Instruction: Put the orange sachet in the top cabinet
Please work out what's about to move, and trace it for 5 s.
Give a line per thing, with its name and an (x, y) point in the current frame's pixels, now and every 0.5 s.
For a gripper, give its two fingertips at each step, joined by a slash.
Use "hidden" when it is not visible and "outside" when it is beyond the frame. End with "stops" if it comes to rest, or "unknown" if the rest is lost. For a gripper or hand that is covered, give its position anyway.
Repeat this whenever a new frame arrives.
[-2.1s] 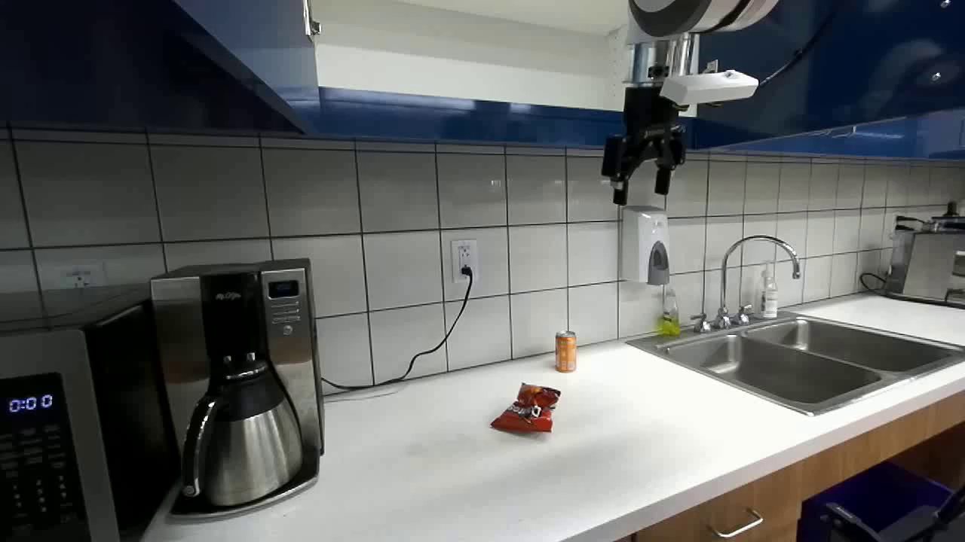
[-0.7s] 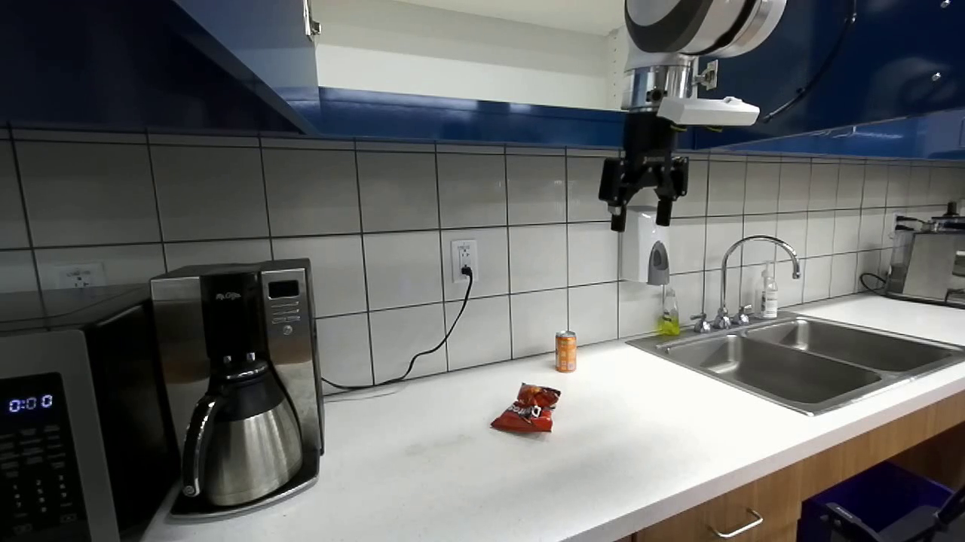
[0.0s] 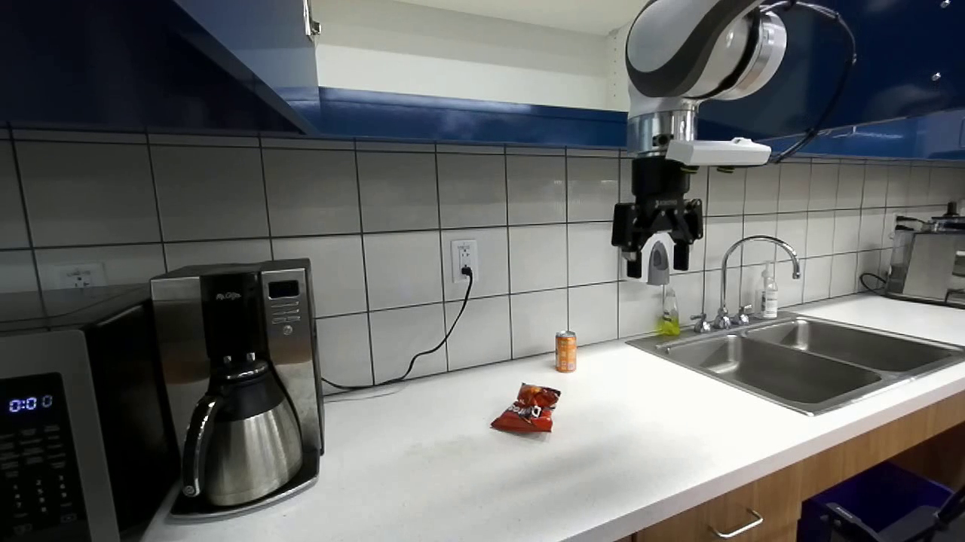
gripper: (677, 269)/(637, 277) (673, 307)/(635, 319) (658, 333)/(623, 348) (657, 333)/(622, 347) (649, 353)/(615, 369) (629, 377)/(599, 394) (600, 376)/(572, 394) (576, 379)/(549, 397) (567, 385)/(540, 403) (555, 387)/(528, 405) (546, 390)/(520, 408)

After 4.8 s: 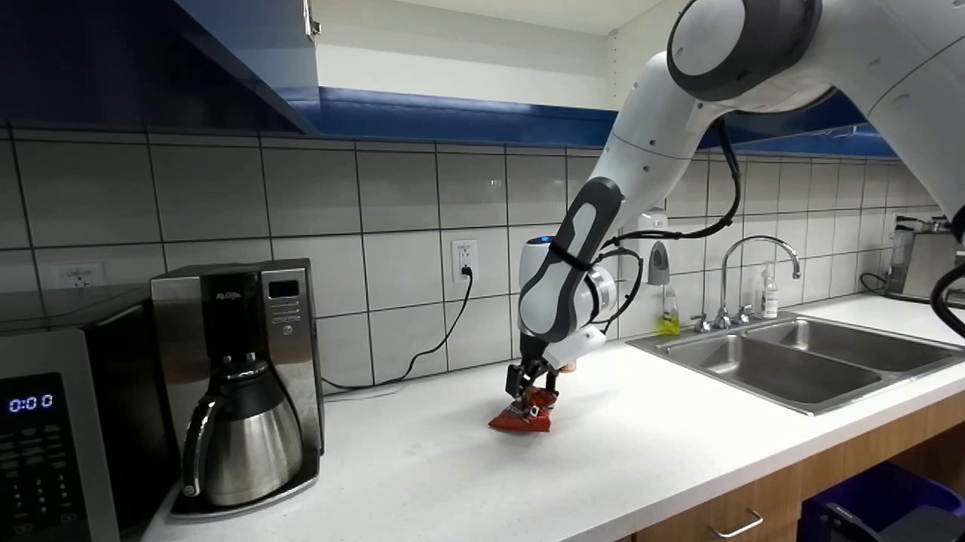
orange snack sachet: (526, 411) (525, 411) (526, 411) (527, 408) (528, 405) (530, 396) (532, 380) (538, 368) (553, 361) (572, 361) (595, 358)
gripper: (548, 390)/(522, 408) (544, 392)/(521, 408) (537, 399)/(527, 405) (533, 397)/(531, 398) (534, 396)/(532, 398) (536, 389)/(534, 390) (535, 369)/(533, 370) (541, 358)/(539, 359) (556, 349)/(554, 351) (576, 349)/(573, 350) (599, 345)/(596, 346)

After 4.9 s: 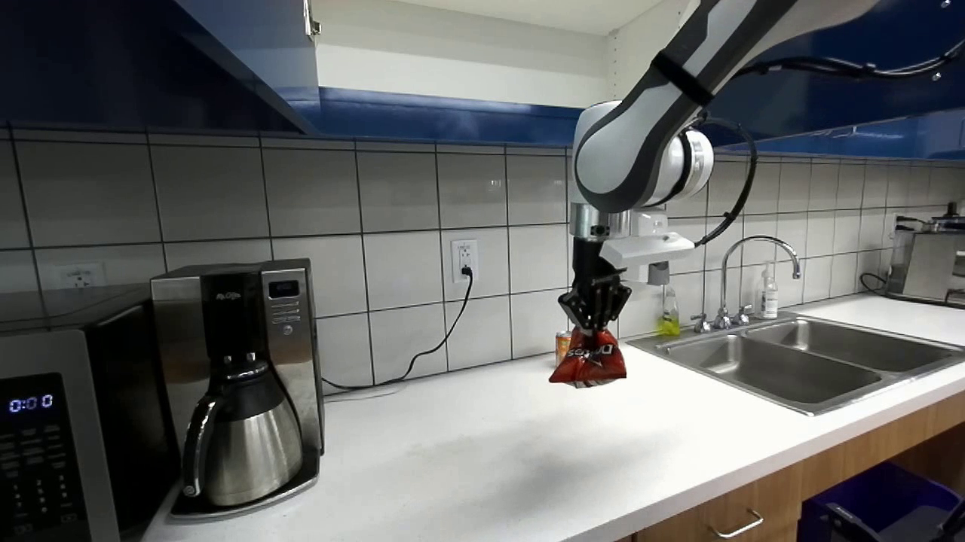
orange snack sachet: (590, 360) (609, 354) (611, 331) (612, 306) (611, 275) (602, 234) (590, 202) (582, 171) (577, 138) (570, 103) (565, 77)
gripper: (593, 346)/(590, 347) (613, 341)/(610, 342) (621, 335)/(617, 336) (616, 309)/(613, 310) (614, 262)/(611, 263) (607, 221)/(604, 221) (593, 190)/(590, 190) (584, 160)/(581, 161) (579, 126)/(576, 127) (573, 89)/(570, 90) (569, 65)/(566, 66)

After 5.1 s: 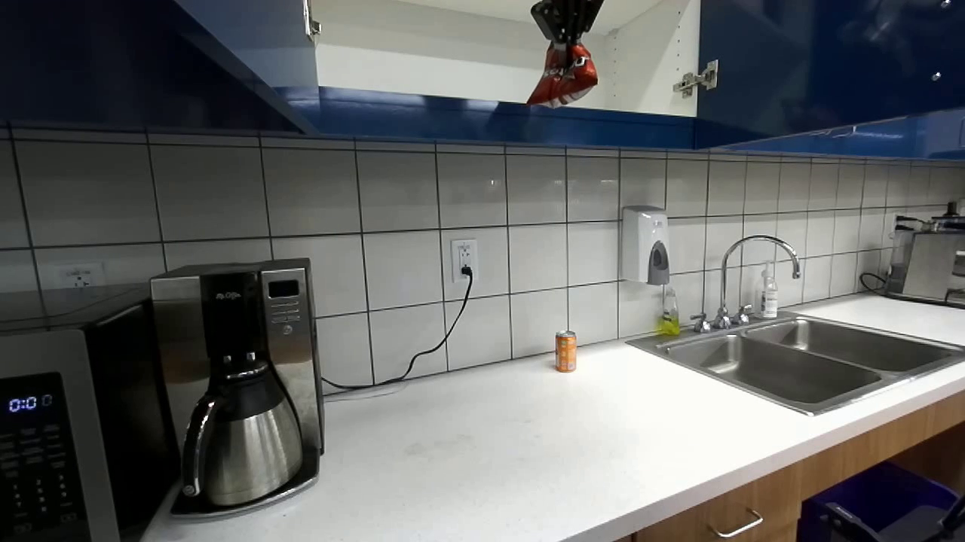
orange snack sachet: (564, 75) (553, 69) (544, 66) (546, 81) (548, 93) stops
gripper: (568, 64)/(565, 65) (557, 56)/(554, 57) (549, 55)/(546, 57) (548, 71)/(546, 73) (551, 84)/(549, 85) (556, 92)/(546, 98) (567, 85)/(540, 100) (572, 76)/(543, 95) (574, 58)/(545, 79) (573, 46)/(543, 67) (575, 48)/(542, 70)

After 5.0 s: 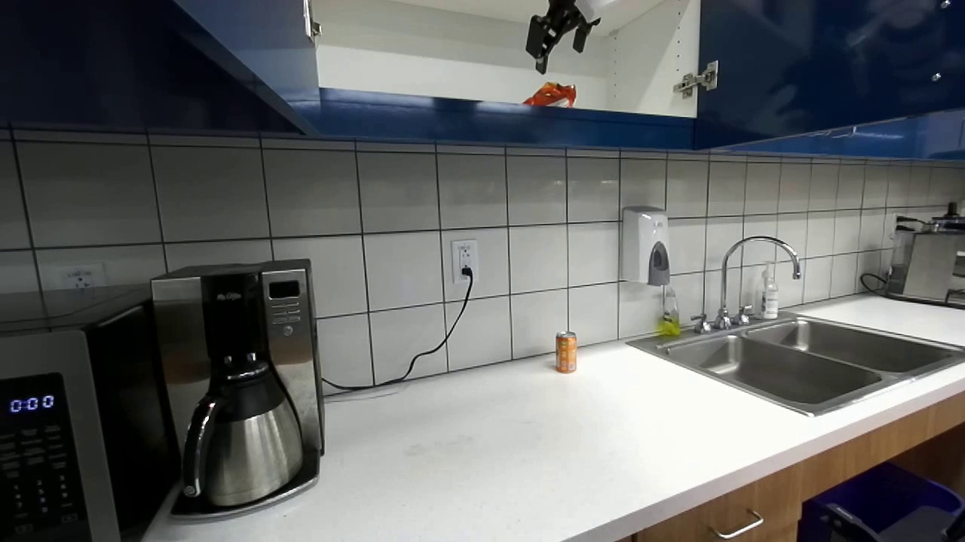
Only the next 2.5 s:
gripper: (575, 48)/(542, 70) (593, 87)/(558, 108) (619, 164)/(581, 180) (642, 239)/(600, 250) (662, 281)/(616, 290) (664, 285)/(618, 293)

